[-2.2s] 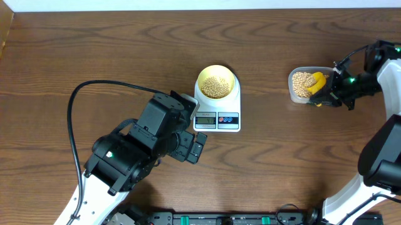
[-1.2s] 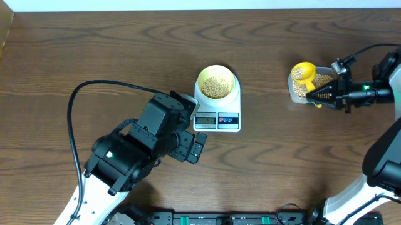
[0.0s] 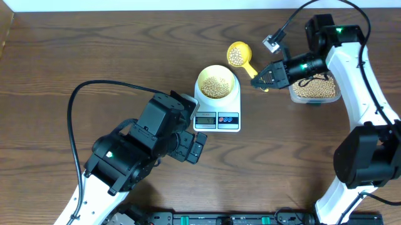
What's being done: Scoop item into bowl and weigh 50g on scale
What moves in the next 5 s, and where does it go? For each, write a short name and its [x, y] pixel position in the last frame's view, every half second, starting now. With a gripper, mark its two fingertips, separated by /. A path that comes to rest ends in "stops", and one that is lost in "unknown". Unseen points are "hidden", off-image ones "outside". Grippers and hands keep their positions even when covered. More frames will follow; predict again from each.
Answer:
yellow measuring scoop: [242, 59] [231, 63] [224, 67] [224, 70] [221, 73] [218, 74] [219, 75] [220, 76] [222, 76] [220, 78] [219, 79]
robot's right gripper: [252, 82]/[252, 82] [241, 85]/[241, 85] [237, 88]/[237, 88] [239, 90]/[239, 90] [235, 93]/[235, 93] [235, 93]/[235, 93] [234, 94]/[234, 94] [237, 95]/[237, 95] stops

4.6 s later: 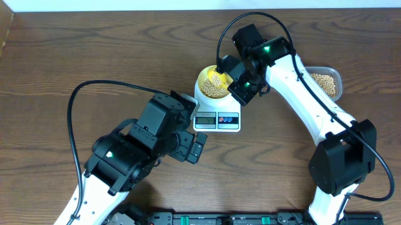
yellow measuring scoop: [219, 79] [219, 79] [218, 79] [218, 78] [220, 77] [221, 76] [221, 76] [221, 75] [225, 73] [227, 72] [248, 67]
robot's right gripper: [236, 97]/[236, 97] [236, 97]/[236, 97] [235, 97]/[235, 97] [234, 98]/[234, 98] [237, 96]/[237, 96] [237, 95]/[237, 95] [238, 95]/[238, 95] [234, 97]/[234, 97] [242, 91]/[242, 91] [241, 92]/[241, 92] [257, 88]/[257, 88]

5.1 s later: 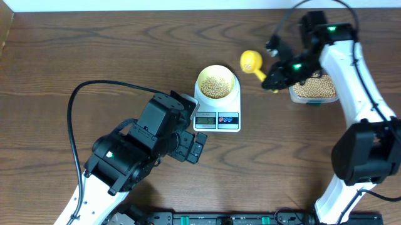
yellow measuring scoop: [254, 66] [310, 69] [319, 75] [322, 79] [306, 77] [289, 76] [263, 78] [231, 82] [219, 81] stops
robot's right gripper: [264, 86]/[264, 86] [316, 91]/[316, 91] [332, 95]/[332, 95] [330, 98]/[330, 98] [325, 98]/[325, 98] [326, 98]/[326, 98] [270, 98]/[270, 98] [240, 100]/[240, 100] [234, 96]/[234, 96] stops

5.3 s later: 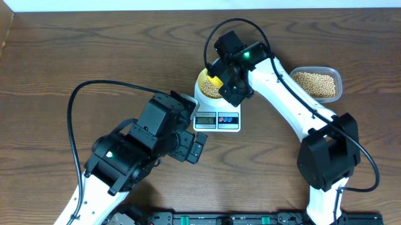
yellow measuring scoop: [216, 80] [216, 85] [215, 88] [217, 86] [219, 83] [227, 72] [250, 60] [279, 53] [309, 45] [322, 54] [326, 73]
robot's right gripper: [233, 96]/[233, 96] [234, 102]/[234, 102] [230, 104]/[230, 104] [232, 103]/[232, 103] [233, 102]/[233, 102] [236, 89]/[236, 89] [260, 80]/[260, 80] [258, 75]/[258, 75] [301, 62]/[301, 62] [332, 77]/[332, 77] [327, 95]/[327, 95]

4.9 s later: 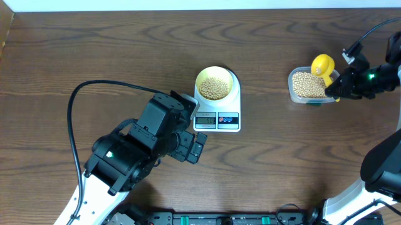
yellow measuring scoop: [324, 71] [332, 83] [321, 80] [324, 81] [320, 83] [313, 91] stops
robot's right gripper: [327, 92]/[327, 92] [332, 101]/[332, 101] [320, 100]/[320, 100] [327, 102]/[327, 102] [319, 102]/[319, 102] [310, 108]/[310, 108] [306, 109]/[309, 109] [292, 107]/[325, 110] [303, 96]/[339, 97] [324, 126]/[369, 125] [327, 156]/[374, 156]

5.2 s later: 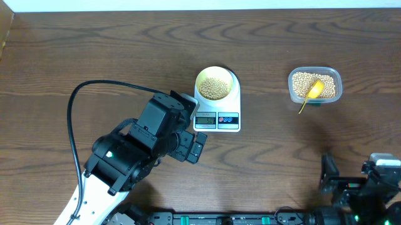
robot's left gripper: [171, 122]/[204, 139] [171, 122]/[204, 139] [171, 122]/[204, 139] [171, 122]/[204, 139] [171, 122]/[204, 139] [171, 122]/[204, 139] [165, 121]/[199, 137] [104, 110]/[147, 117] [107, 119]/[146, 125] [119, 120]/[153, 126] [123, 123]/[156, 129]
robot's right gripper: [324, 154]/[367, 155] [311, 133]/[347, 135] [288, 139]/[321, 132] [289, 140]/[322, 133] [292, 139]/[326, 133] stops

